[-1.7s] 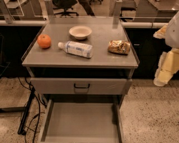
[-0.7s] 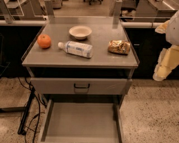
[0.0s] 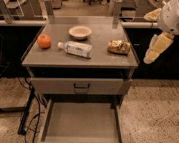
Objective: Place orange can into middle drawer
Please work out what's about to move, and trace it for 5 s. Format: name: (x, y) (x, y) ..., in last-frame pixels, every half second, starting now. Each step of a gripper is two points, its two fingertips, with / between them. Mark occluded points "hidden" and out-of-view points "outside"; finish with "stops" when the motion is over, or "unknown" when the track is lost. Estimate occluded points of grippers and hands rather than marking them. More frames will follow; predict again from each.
robot gripper: (147, 61)/(145, 18) (144, 60)/(142, 18) (137, 59)/(134, 20) (130, 59)/(127, 22) (127, 58)/(123, 24) (125, 57)/(123, 26) (122, 57)/(122, 29) (120, 57)/(121, 32) (118, 58)/(119, 35) (117, 53)/(118, 42) (116, 52)/(118, 43)

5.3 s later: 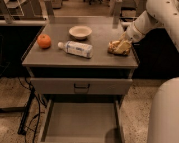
crushed orange can: (119, 48) (122, 44) (128, 42) (135, 39) (142, 48) (145, 60) (142, 66) (133, 76) (117, 97) (108, 110) (97, 115)
robot gripper: (117, 52)/(118, 43) (119, 49)/(120, 39) (124, 46)/(125, 36) (132, 45)/(132, 34) (137, 54)/(137, 42) (140, 66)/(139, 53) (138, 71)/(137, 58) (129, 83)/(129, 69) (115, 104)/(115, 89) (107, 118)/(107, 102) (95, 122)/(96, 106)

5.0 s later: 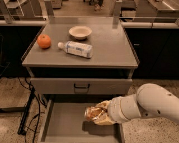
crushed orange can: (97, 115) (93, 112) (91, 112) (90, 112) (89, 112) (88, 113) (88, 115) (88, 116) (86, 113) stops
robot gripper: (95, 122)/(96, 106) (91, 120)/(93, 105) (90, 120)/(91, 105) (88, 119)/(90, 105) (86, 118)/(88, 106) (85, 119)/(88, 107) (85, 121)/(88, 109) (85, 121)/(88, 110) (84, 118)/(87, 108) stops

